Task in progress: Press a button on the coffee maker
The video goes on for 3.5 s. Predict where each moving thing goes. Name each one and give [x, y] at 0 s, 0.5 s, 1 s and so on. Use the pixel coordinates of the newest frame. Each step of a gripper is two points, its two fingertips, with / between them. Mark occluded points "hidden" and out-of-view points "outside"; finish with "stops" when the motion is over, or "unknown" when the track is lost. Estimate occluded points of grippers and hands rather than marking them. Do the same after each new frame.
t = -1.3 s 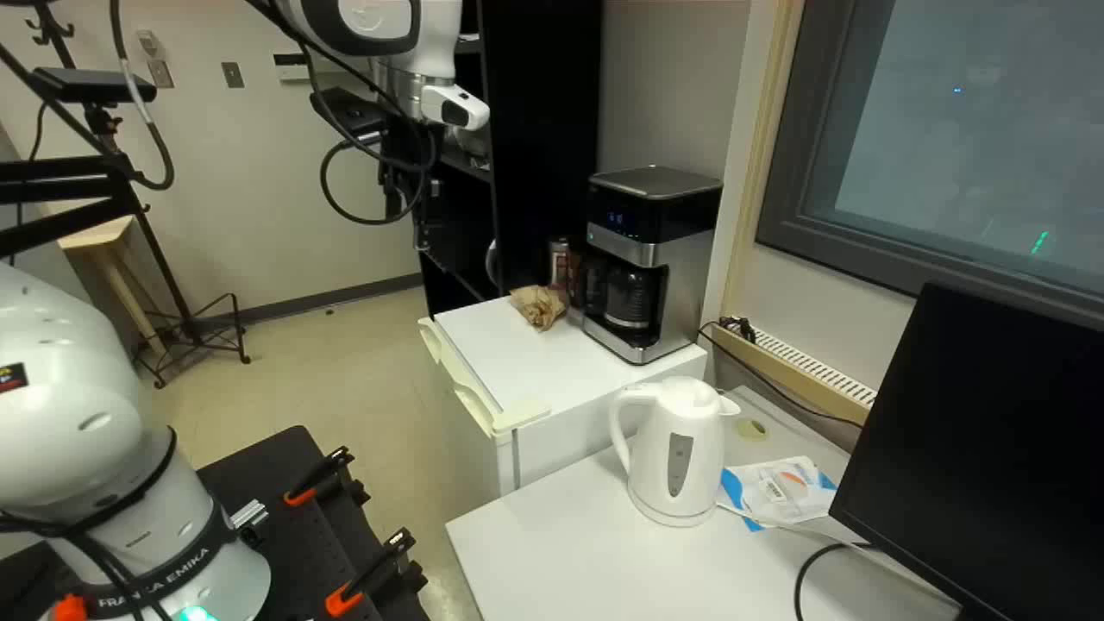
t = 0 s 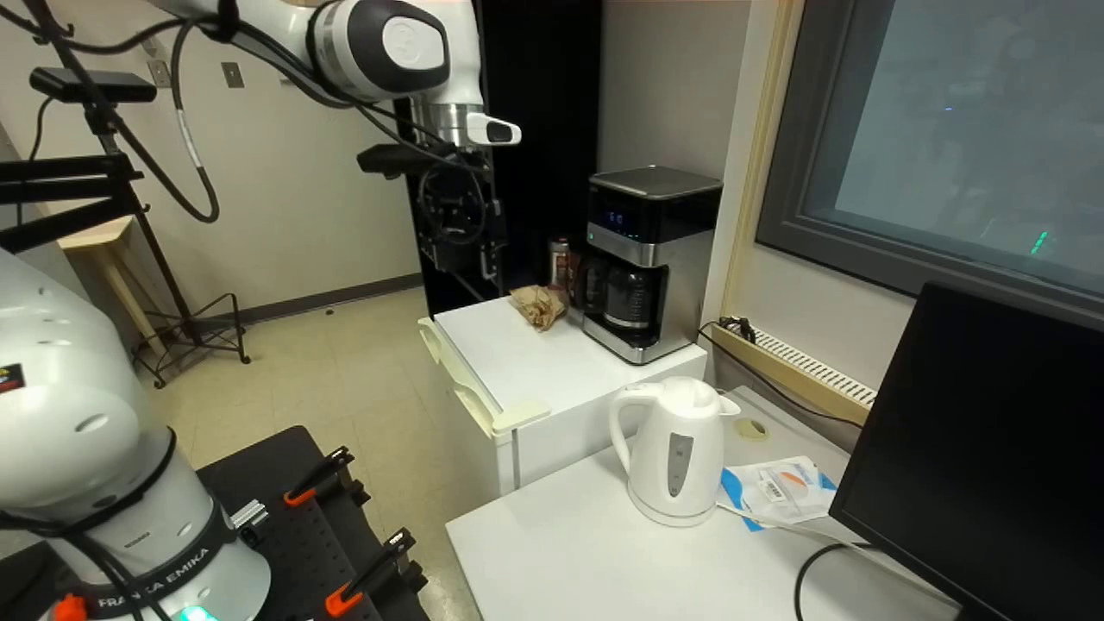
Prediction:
gripper: [490, 276]/[447, 270] [549, 284]/[526, 291] [584, 267]/[583, 268] [616, 237]/[615, 238] [630, 246]/[629, 247] [633, 247]/[632, 248] [632, 247]/[631, 248] [614, 249]/[613, 250]

